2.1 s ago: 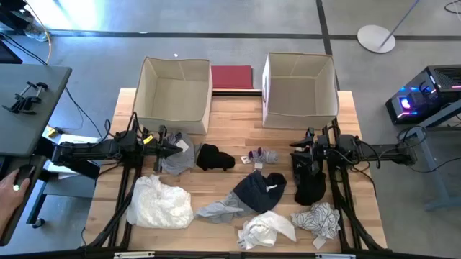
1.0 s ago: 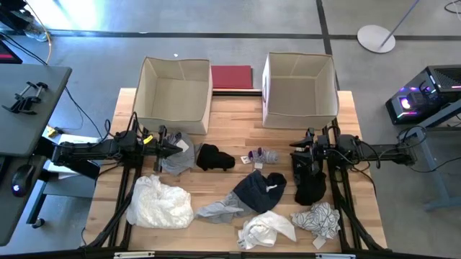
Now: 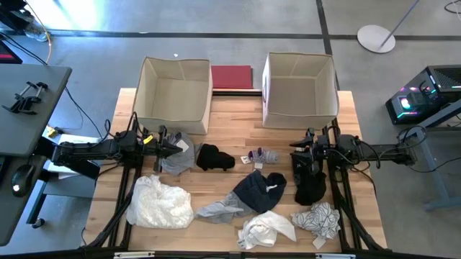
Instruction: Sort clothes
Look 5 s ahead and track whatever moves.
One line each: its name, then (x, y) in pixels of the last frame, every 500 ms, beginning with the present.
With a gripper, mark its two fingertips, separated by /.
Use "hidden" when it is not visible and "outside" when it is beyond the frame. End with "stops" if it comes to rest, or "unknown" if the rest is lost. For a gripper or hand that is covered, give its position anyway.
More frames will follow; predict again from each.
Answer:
black garment: (309, 178) (309, 178) (309, 178) (309, 178) (309, 178) (308, 180) (297, 173) (286, 129) (292, 87) (298, 83) (297, 93)
robot's right gripper: (290, 153)/(289, 146) (295, 142)/(293, 136) (301, 143)/(297, 138) (284, 156)/(286, 149) (302, 174)/(310, 165) (305, 182)/(312, 176) (299, 171)/(300, 170) (282, 131)/(282, 131) (308, 67)/(308, 67) (302, 81)/(302, 81) (296, 107)/(297, 107)

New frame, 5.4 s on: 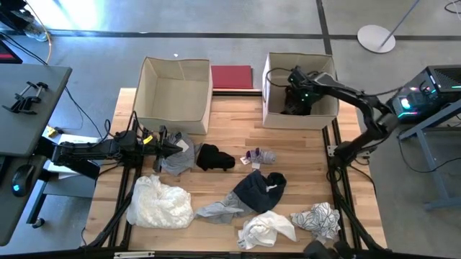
large white garment: (160, 204) (160, 204) (160, 204) (160, 204) (160, 204) (160, 204) (162, 204) (166, 204) (176, 204) (190, 204) (187, 157)
robot's left gripper: (183, 149)/(183, 149) (182, 148)/(182, 148) (179, 145)/(179, 145) (179, 149)/(179, 149) (193, 181)/(193, 181) (162, 217)/(162, 217) (162, 202)/(164, 207) (167, 199)/(171, 210) (176, 204)/(176, 206) (183, 196)/(184, 197) (181, 151)/(182, 151)
robot's right gripper: (297, 109)/(303, 105) (289, 91)/(296, 86) (258, 132)/(260, 120) (242, 159)/(243, 147) (241, 159)/(242, 147) (237, 157)/(237, 145) stops

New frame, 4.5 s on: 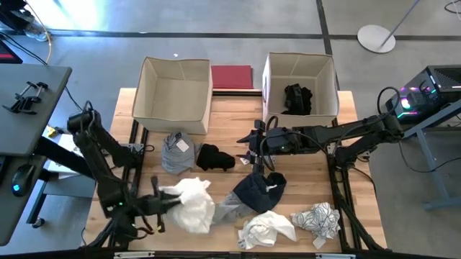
large white garment: (190, 204) (187, 157) (205, 153) (192, 97) (181, 89) (177, 101) stops
robot's left gripper: (183, 196)/(184, 197) (181, 151)/(182, 151) (198, 139)/(198, 139) (179, 74)/(180, 74) (177, 82)/(178, 82) (176, 89)/(181, 93) (175, 85)/(183, 92) (180, 107)/(187, 113) (178, 96)/(186, 102) (185, 111)/(189, 121) (201, 132)/(202, 145)
robot's right gripper: (236, 155)/(237, 143) (236, 155)/(237, 143) (236, 155)/(237, 143) (236, 155)/(237, 143) (236, 155)/(237, 143) (236, 155)/(237, 143) (236, 146)/(237, 135) (236, 142)/(238, 131) (243, 148)/(245, 136) (257, 178)/(258, 167) (265, 161)/(268, 152)

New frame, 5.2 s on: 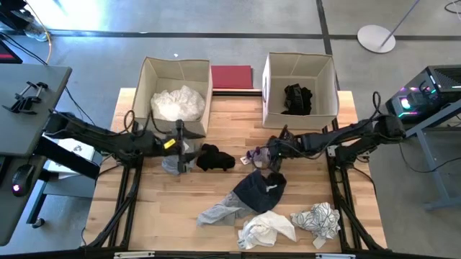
grey and purple socks: (260, 156) (253, 155) (248, 150) (245, 142) (234, 131) (211, 114) (187, 97) (182, 96) (188, 105) (193, 112) (193, 112)
robot's left gripper: (207, 138)/(208, 152) (217, 140)/(218, 153) (222, 128)/(223, 142) (236, 126)/(238, 138) (243, 138)/(243, 139) (220, 111)/(221, 111) (178, 89)/(178, 89) (172, 89)/(177, 94) (169, 85)/(177, 92) (195, 122)/(197, 131) (199, 137)/(200, 147)
robot's right gripper: (267, 156)/(271, 149) (267, 158)/(267, 156) (248, 140)/(248, 139) (243, 138)/(243, 138) (244, 141)/(244, 139) (250, 128)/(253, 120) (249, 127)/(253, 118) (249, 127)/(253, 119) (248, 138)/(250, 129) (250, 158)/(253, 148) (257, 184)/(260, 174)

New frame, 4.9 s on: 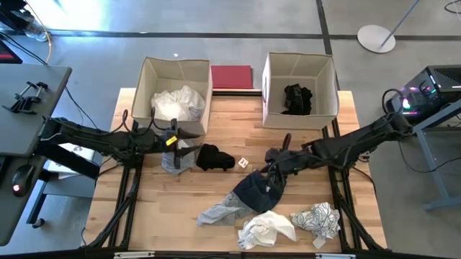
navy garment: (260, 191) (260, 191) (256, 188) (258, 161) (273, 115) (294, 93) (297, 100) stops
black socks: (215, 158) (215, 158) (215, 158) (215, 158) (215, 158) (215, 158) (215, 158) (215, 158) (215, 158) (223, 148) (233, 134)
robot's right gripper: (259, 182)/(261, 173) (253, 196)/(255, 183) (250, 184)/(251, 183) (252, 169)/(253, 166) (279, 90)/(281, 89) (293, 89)/(296, 87) (296, 94)/(305, 88) (258, 95)/(265, 87) (217, 152)/(218, 141) (215, 165)/(217, 155) (224, 163)/(224, 162)

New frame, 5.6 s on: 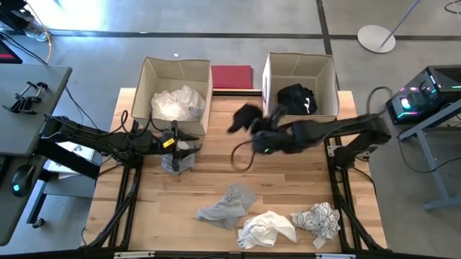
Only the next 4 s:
black socks: (246, 118) (263, 110) (281, 101) (288, 98) stops
grey and white striped garment: (317, 220) (317, 220) (317, 220) (317, 220) (317, 220) (317, 220) (317, 220) (305, 214) (255, 180)
robot's left gripper: (199, 139)/(200, 149) (199, 139)/(200, 148) (199, 139)/(200, 149) (199, 139)/(200, 149) (199, 139)/(200, 149) (199, 139)/(200, 148) (199, 139)/(200, 149) (203, 144)/(203, 153) (215, 160)/(214, 169)
robot's right gripper: (258, 120)/(258, 120) (293, 85)/(293, 85) (297, 110)/(300, 107) (291, 89)/(299, 84) (278, 134)/(282, 124) (287, 197)/(293, 186) (307, 227)/(311, 214) (296, 211)/(297, 211) (253, 168)/(253, 168)

